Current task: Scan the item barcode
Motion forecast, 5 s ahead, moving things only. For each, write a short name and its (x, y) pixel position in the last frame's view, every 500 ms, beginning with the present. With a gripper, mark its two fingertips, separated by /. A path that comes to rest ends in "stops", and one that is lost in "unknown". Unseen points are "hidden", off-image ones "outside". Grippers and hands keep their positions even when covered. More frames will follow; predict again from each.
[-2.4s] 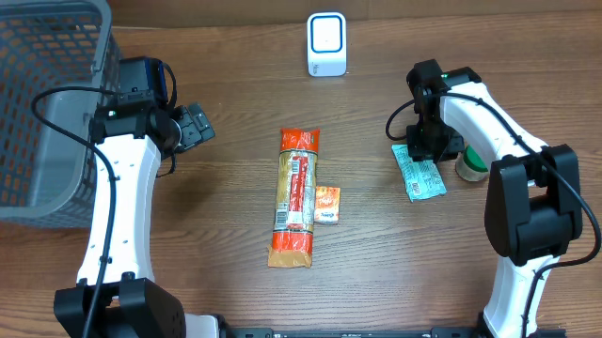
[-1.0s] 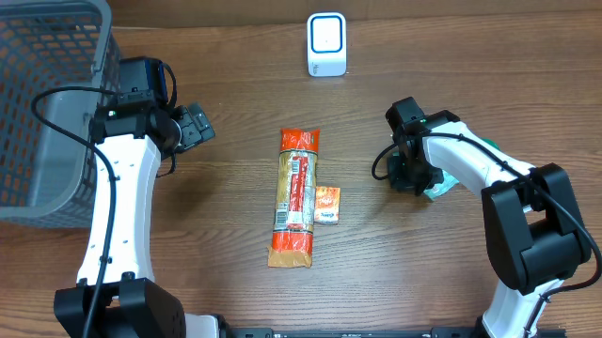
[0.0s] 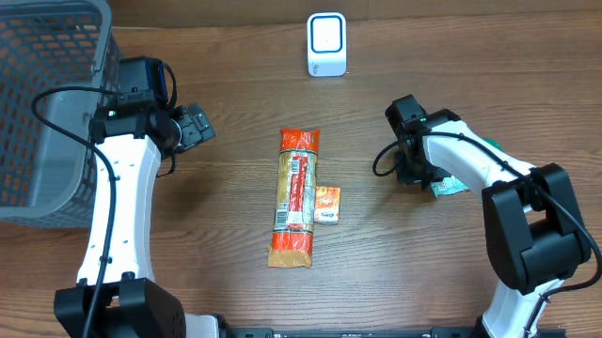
small orange tissue pack: (326, 205) (326, 205) (326, 205) (326, 205) (325, 207) (333, 200) (358, 185) (385, 180) (399, 183) stops
robot's right gripper: (419, 178)/(429, 176) (360, 162)/(379, 162) (330, 190)/(345, 191) (336, 208)/(348, 210) (335, 209)/(336, 210) (340, 196)/(341, 196) (369, 187)/(369, 187) (403, 182)/(403, 182) (412, 188)/(412, 188) stops

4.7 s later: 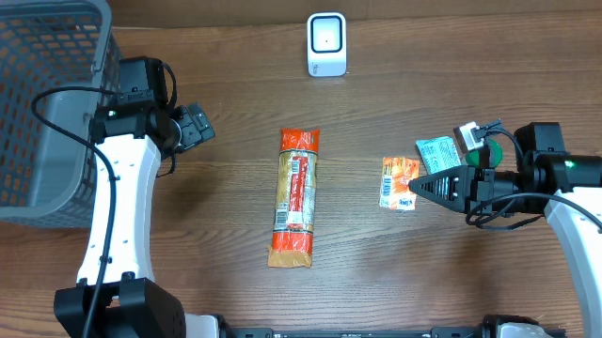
small orange tissue pack: (399, 183) (399, 187) (420, 176) (417, 131) (391, 41) hidden hidden hidden hidden (342, 23) hidden
robot's right gripper: (412, 188)/(412, 188) (412, 188)/(412, 188) (430, 177)/(430, 177) (427, 135)/(427, 135) (403, 44)/(403, 44) (342, 24)/(342, 24) (333, 12)/(333, 12) (333, 21)/(333, 21) (332, 29)/(332, 29) (344, 28)/(344, 28) (397, 42)/(397, 42)

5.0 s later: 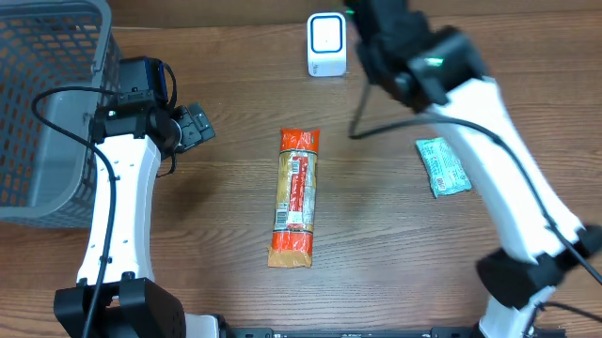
small orange tissue pack: hidden (445, 129) (438, 159) (411, 161) (396, 162) (395, 166) hidden (396, 167) stops
robot's right gripper: (397, 42)/(397, 42) (454, 119)/(454, 119) (444, 158)/(444, 158) (411, 156)/(411, 156) (400, 164)/(408, 164) (377, 156)/(396, 155) (383, 160)/(397, 159) (397, 161)/(406, 161) (394, 174)/(406, 175) (387, 164)/(408, 165) (378, 164)/(395, 162)

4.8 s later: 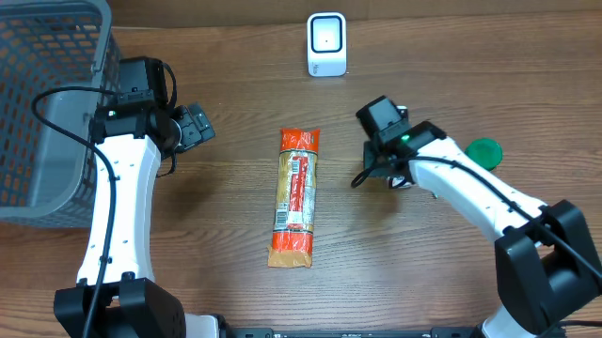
robot's right gripper: (377, 162)/(395, 161) (384, 168)/(399, 167) (387, 174)/(399, 173) (396, 175)/(396, 175) (399, 157)/(399, 157) (397, 170)/(398, 170) (398, 173)/(405, 174) (399, 172)/(408, 174) (405, 171)/(411, 172) (416, 172)/(425, 176) (418, 161)/(429, 165)

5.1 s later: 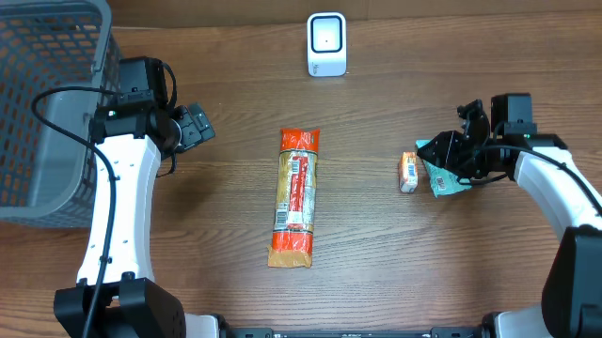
robot's right gripper: (419, 155)/(432, 160) (404, 169)/(428, 169) (399, 168)/(424, 167) (403, 175)/(417, 175) (401, 176)/(420, 175) (400, 178)/(425, 177) (356, 131)/(399, 128) (301, 179)/(342, 178) (289, 207)/(306, 206) stops

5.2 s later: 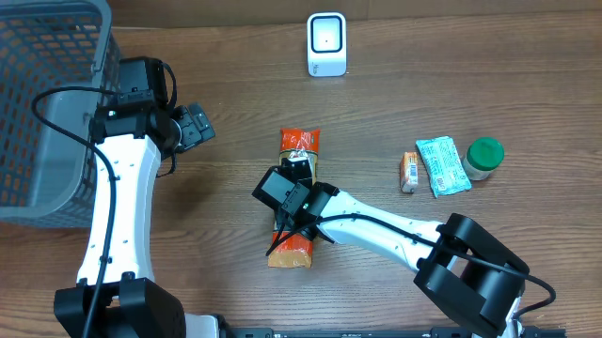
robot's right gripper: (290, 210)/(305, 207) (288, 207)/(304, 204) (286, 206)/(303, 202) (284, 204)/(303, 202) (284, 206)/(304, 203) (288, 201)/(308, 198) (293, 200)/(304, 199) (296, 200)/(302, 197) (299, 210)/(307, 199) (293, 205)/(316, 178) (318, 203)/(337, 188)

